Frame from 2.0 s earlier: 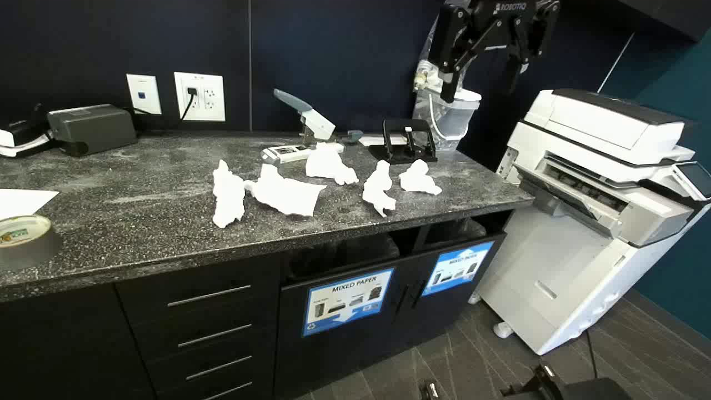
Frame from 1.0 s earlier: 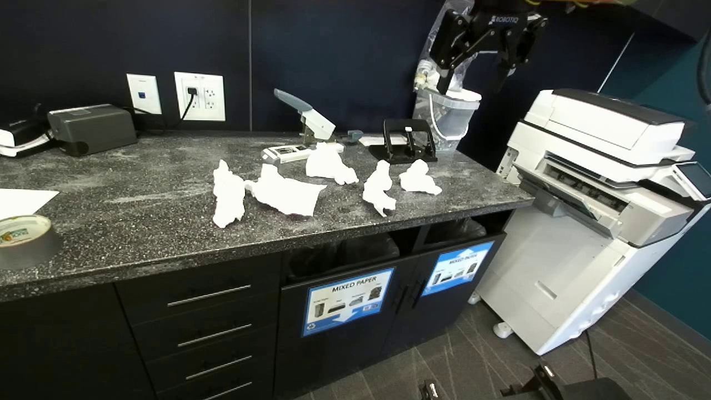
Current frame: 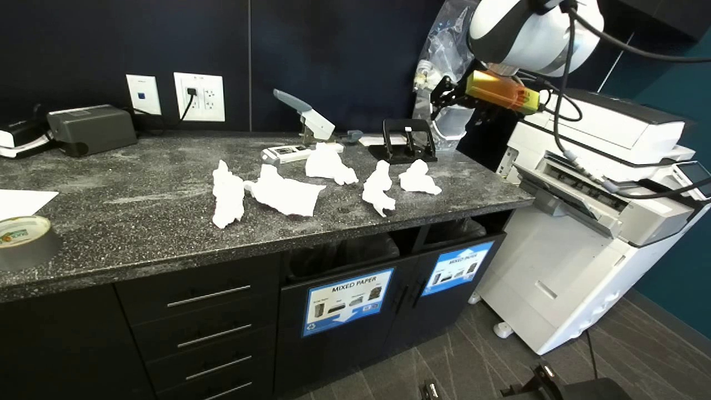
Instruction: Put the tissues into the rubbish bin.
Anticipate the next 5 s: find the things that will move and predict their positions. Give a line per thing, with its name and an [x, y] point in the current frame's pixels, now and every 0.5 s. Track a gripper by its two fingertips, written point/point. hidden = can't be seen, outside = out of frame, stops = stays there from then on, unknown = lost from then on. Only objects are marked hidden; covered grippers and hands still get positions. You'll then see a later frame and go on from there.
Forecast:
small crumpled white tissue: [419, 178] [419, 178] [419, 178] [419, 178] [419, 178] [422, 180] [431, 186] [450, 199] [461, 221] [456, 258] [450, 277]
gripper: [465, 128]/[433, 118] [459, 148]/[430, 139] [445, 164]/[420, 156] [433, 170]/[408, 162] [430, 174]/[407, 168] [423, 178]/[414, 176] [428, 186]/[426, 186] [446, 199]/[443, 199] [455, 221]/[453, 220] [451, 259]/[448, 259] [444, 277]/[442, 277]

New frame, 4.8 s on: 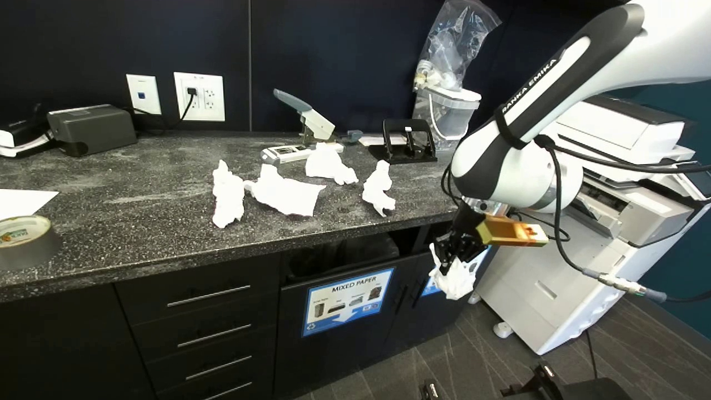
small crumpled white tissue: [452, 273] [446, 282] [433, 291] [417, 292] [397, 279] [383, 265] [375, 256] [365, 252] [361, 259] stops
gripper: [446, 271]/[443, 272] [440, 279]/[438, 280] [425, 287]/[424, 288] [416, 296]/[415, 297] [391, 274]/[390, 274] [379, 262]/[378, 262] [375, 252]/[373, 251] [364, 241]/[363, 241] [359, 251]/[358, 251] [360, 244]/[359, 244] [363, 242]/[361, 242]

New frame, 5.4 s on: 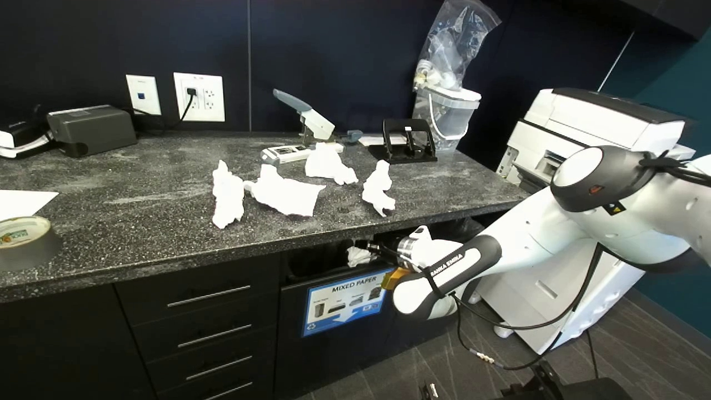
gripper: [365, 246]/[356, 244] [374, 249]/[354, 248] [373, 244]/[353, 244] [370, 244]/[351, 241] [373, 250]/[353, 253] [383, 251]/[361, 255] [415, 263]/[387, 264] [413, 219]/[379, 220] [398, 154]/[363, 158] [393, 162]/[361, 166] [390, 181]/[361, 185]

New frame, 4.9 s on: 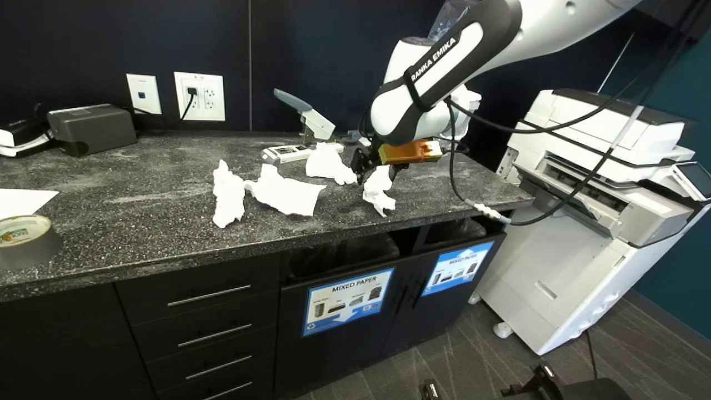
long twisted white tissue: [379, 189] [380, 190] [387, 193] [396, 208] [405, 229] [409, 256] [405, 283] [383, 279] [364, 271] [358, 265] [357, 262]
gripper: [390, 178]/[361, 182] [391, 188]/[364, 191] [385, 193]/[374, 194] [388, 204]/[385, 204] [398, 230]/[394, 231] [402, 266]/[398, 266] [395, 294]/[391, 295] [374, 285]/[371, 286] [354, 270]/[351, 271] [346, 252]/[344, 253] [350, 246]/[346, 245]

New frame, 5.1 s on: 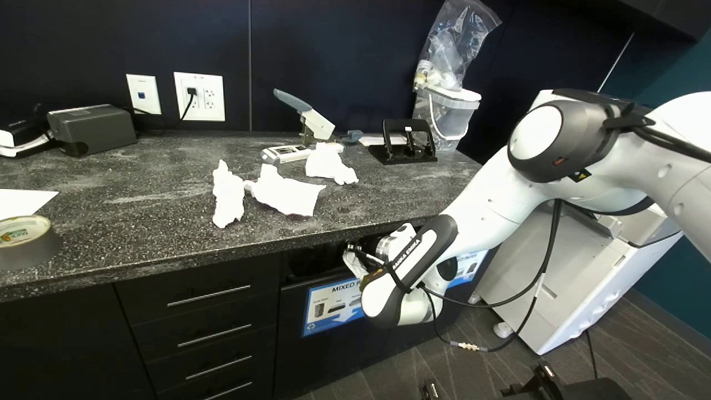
gripper: [349, 246]/[345, 246] [343, 243]/[339, 242] [344, 244]/[341, 243] [343, 243]/[340, 242] [347, 245]/[335, 242] [353, 251]/[330, 246] [357, 252]/[333, 250] [365, 248]/[338, 250] [374, 271]/[345, 275] [386, 259]/[355, 266] [367, 172]/[336, 183]

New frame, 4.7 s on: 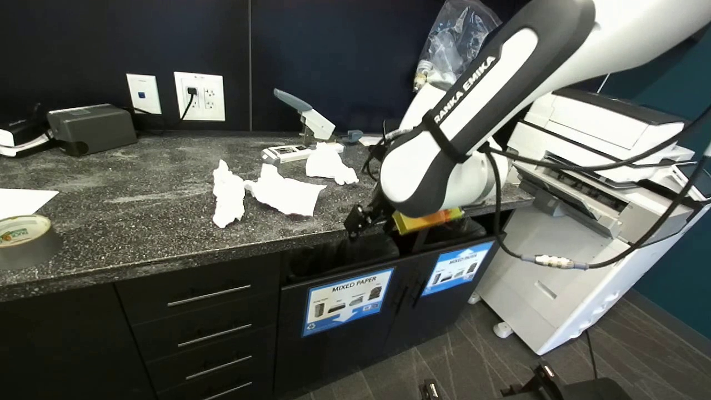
wide crumpled white tissue: [330, 164] [330, 164] [330, 164] [330, 164] [330, 164] [330, 164] [328, 162] [325, 160] [329, 162] [336, 166] [343, 173]
gripper: [384, 232]/[353, 241] [356, 152]/[325, 166] [354, 145]/[330, 160] [365, 147]/[348, 162] [360, 152]/[346, 166] [350, 161]/[338, 173] [343, 167]/[330, 179] [340, 169]/[331, 178] [339, 173]/[337, 176] [348, 182]/[346, 184] [354, 188]/[352, 189]

